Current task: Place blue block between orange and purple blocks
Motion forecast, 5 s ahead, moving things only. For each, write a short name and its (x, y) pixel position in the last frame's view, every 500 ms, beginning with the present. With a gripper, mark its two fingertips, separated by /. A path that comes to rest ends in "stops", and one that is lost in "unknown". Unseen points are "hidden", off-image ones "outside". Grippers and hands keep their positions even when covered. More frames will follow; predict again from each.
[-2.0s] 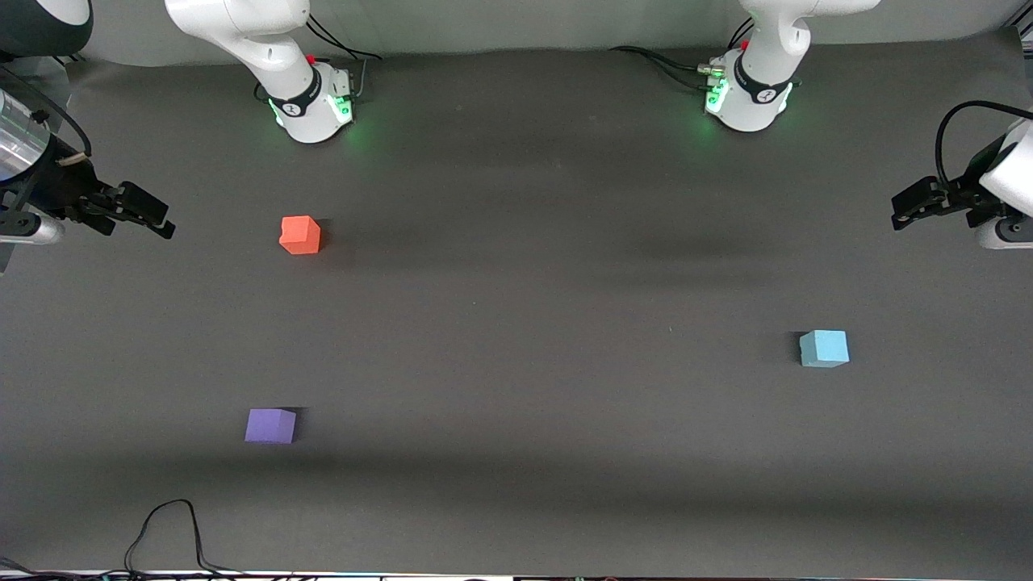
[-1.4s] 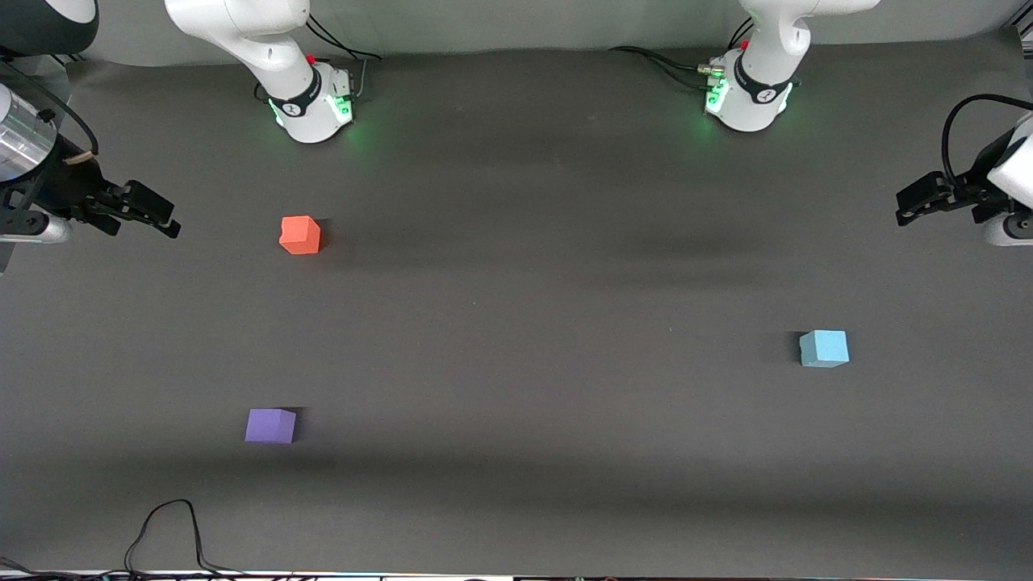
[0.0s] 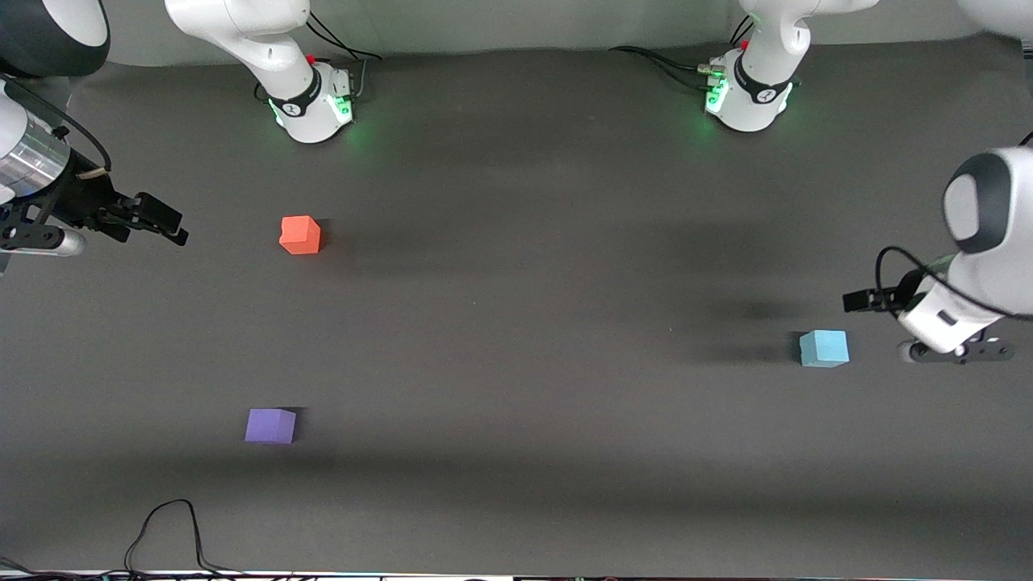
light blue block: (823, 349) (823, 349) (823, 349) (826, 347) (843, 337) (868, 318) (920, 265) (746, 248) (561, 242) (532, 265) (529, 278)
robot's left gripper: (850, 305)/(906, 302) (811, 330)/(859, 330) (805, 337)/(850, 336) (797, 339)/(839, 337) (803, 340)/(829, 339) (855, 300)/(884, 300) (906, 241)/(941, 241) (732, 235)/(767, 231) (533, 228)/(564, 221) (510, 253)/(536, 249) (517, 274)/(540, 271)

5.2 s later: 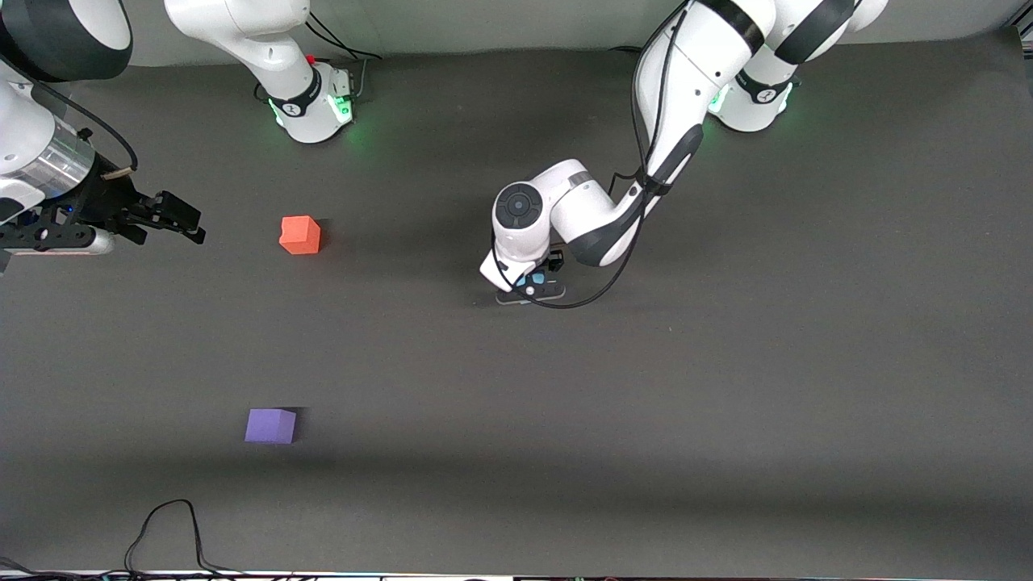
light blue block: (531, 281) (533, 284) (533, 284) (533, 284) (533, 284) (533, 284) (533, 284) (523, 289) (444, 300) (363, 311) (267, 306)
robot's left gripper: (518, 275)/(540, 272) (524, 288)/(567, 280) (662, 289)/(720, 282) (826, 268)/(892, 261) (874, 267)/(940, 260) stops
robot's right gripper: (147, 239)/(201, 239) (146, 239)/(201, 239) (201, 236)/(257, 231) (357, 233)/(414, 221) (466, 276)/(516, 267) (506, 293)/(549, 289) (515, 290)/(555, 287) (518, 296)/(542, 295) (464, 307)/(491, 309) (348, 312)/(377, 316) (253, 310)/(282, 313)

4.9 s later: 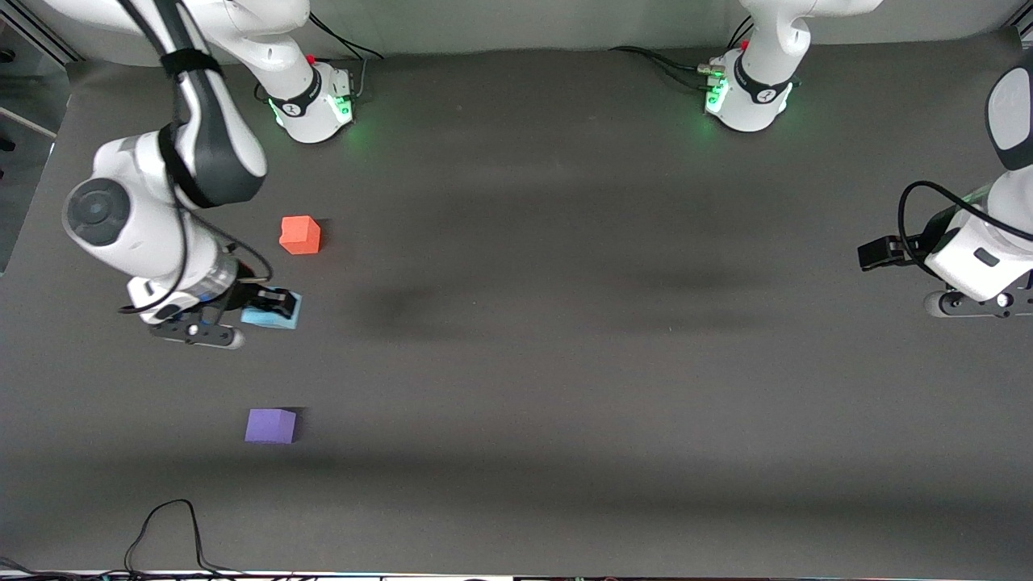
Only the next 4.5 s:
light blue block: (270, 307) (262, 306) (284, 311) (290, 316) stops
robot's left gripper: (867, 264)/(933, 260) (866, 264)/(932, 260) (865, 264)/(931, 260) (865, 264)/(931, 260) (861, 263)/(926, 260) (859, 263)/(924, 260) (859, 265)/(924, 263) (881, 267)/(951, 264) (890, 252)/(960, 249) (888, 252)/(958, 249)
robot's right gripper: (262, 310)/(290, 314) (255, 309)/(281, 311) (274, 314)/(298, 315) (281, 321)/(304, 322) (280, 324)/(310, 324) (255, 323)/(296, 325) (181, 286)/(230, 288) (122, 226)/(177, 228) (106, 225)/(161, 226) (102, 237)/(158, 238)

